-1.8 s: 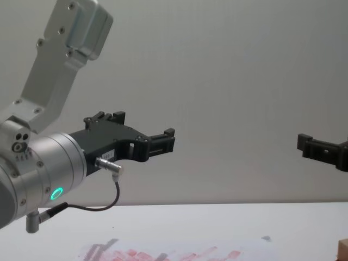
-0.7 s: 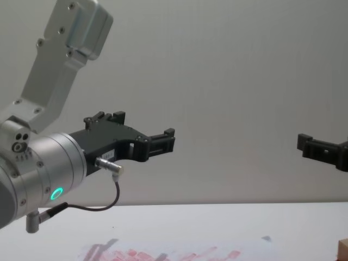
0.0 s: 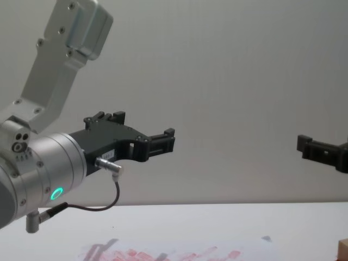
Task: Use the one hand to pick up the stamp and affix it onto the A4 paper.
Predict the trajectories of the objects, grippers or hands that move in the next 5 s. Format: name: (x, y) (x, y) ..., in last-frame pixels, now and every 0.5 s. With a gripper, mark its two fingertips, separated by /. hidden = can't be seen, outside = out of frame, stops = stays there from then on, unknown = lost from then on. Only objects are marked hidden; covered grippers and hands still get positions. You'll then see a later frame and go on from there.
wooden stamp: (347, 253) (347, 253) (347, 253) (347, 253) (347, 253) (347, 253) (339, 256) (338, 257) (322, 232) (303, 202) (276, 200)
robot's right gripper: (301, 137)/outside (303, 173)/outside (343, 230)/outside outside (329, 248)/outside (312, 258)/outside (316, 258)/(336, 252) (315, 258)/(334, 253) (310, 253)/(329, 246) (286, 200)/(303, 190) (253, 194)/(268, 184)

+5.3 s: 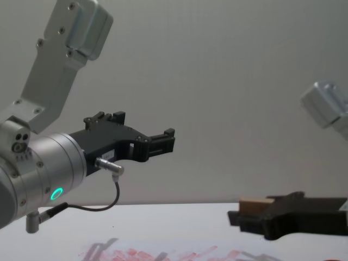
wooden stamp: (256, 211) (232, 225) (228, 243) (229, 253) (226, 255) (224, 257) (222, 259) (226, 243) (250, 204) (284, 202) (306, 220)
robot's right gripper: (233, 211)/(247, 201) (208, 225)/(222, 215) (206, 244)/(218, 233) (207, 256)/(219, 245) (204, 258)/(216, 247) outside/(214, 253) outside/(212, 259) (205, 245)/(216, 234) (225, 198)/(238, 187) (261, 195)/(276, 186) (289, 224)/(307, 216)

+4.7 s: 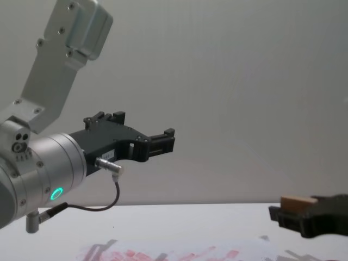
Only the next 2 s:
wooden stamp: (298, 210) (311, 227) (324, 244) (335, 258) (334, 259)
robot's right gripper: (274, 208)/(291, 200) (297, 229)/(315, 221) (310, 242)/(328, 233) (312, 252)/(338, 240) (306, 258)/outside

